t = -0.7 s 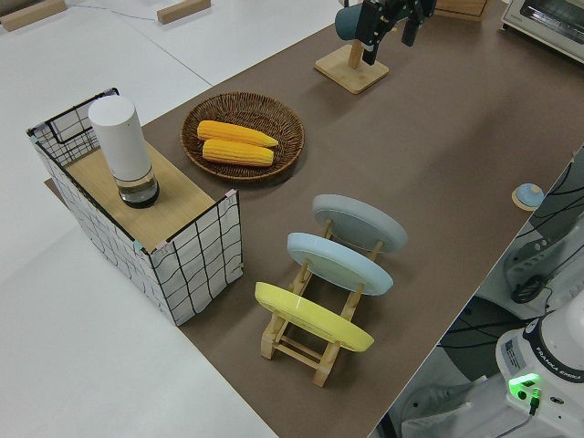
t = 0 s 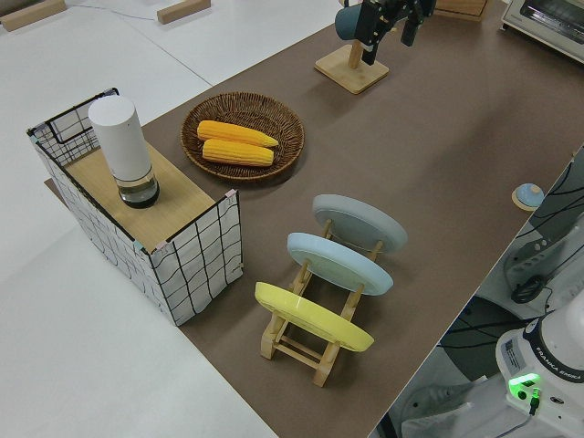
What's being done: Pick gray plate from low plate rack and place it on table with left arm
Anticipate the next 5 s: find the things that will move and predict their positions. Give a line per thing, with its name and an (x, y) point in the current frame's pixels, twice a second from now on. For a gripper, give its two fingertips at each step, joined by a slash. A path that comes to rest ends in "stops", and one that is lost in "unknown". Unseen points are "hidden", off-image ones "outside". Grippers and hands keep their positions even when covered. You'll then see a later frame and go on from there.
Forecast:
gray plate: (360, 224) (360, 224) (360, 224) (360, 224) (360, 224) (360, 224) (360, 224) (360, 222) (361, 217) (362, 211) (370, 188)
black robot gripper: (369, 63)/(407, 45) (369, 69)/(406, 49) (369, 76)/(404, 54) (363, 113)/(396, 89) (358, 151)/(388, 123) (351, 183)/(379, 155) (345, 214)/(370, 186) (341, 236)/(362, 210) (346, 224)/(360, 207) (351, 212)/(358, 204) (360, 186)/(365, 180)

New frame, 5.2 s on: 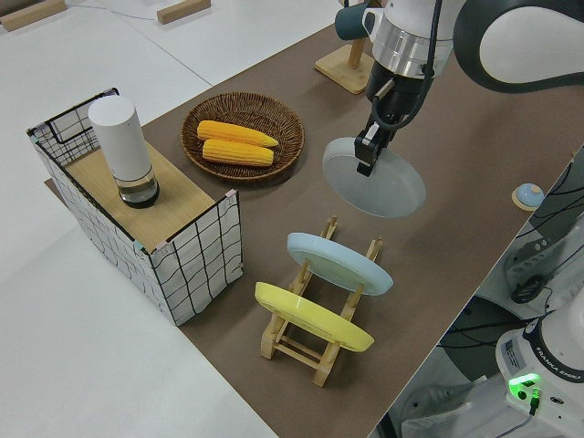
gray plate: (374, 177) (391, 156) (408, 135) (423, 119) (429, 128) (433, 137) (427, 154) (420, 170) (414, 184) (410, 191) (410, 191)
black robot gripper: (363, 174)/(369, 168) (378, 154)/(384, 148) (394, 133)/(399, 127) (407, 119)/(412, 113) (413, 129)/(418, 123) (415, 140)/(421, 135) (407, 157)/(413, 152) (399, 175)/(405, 168) (390, 187)/(400, 177) (377, 185)/(403, 163) (367, 172)/(391, 150)

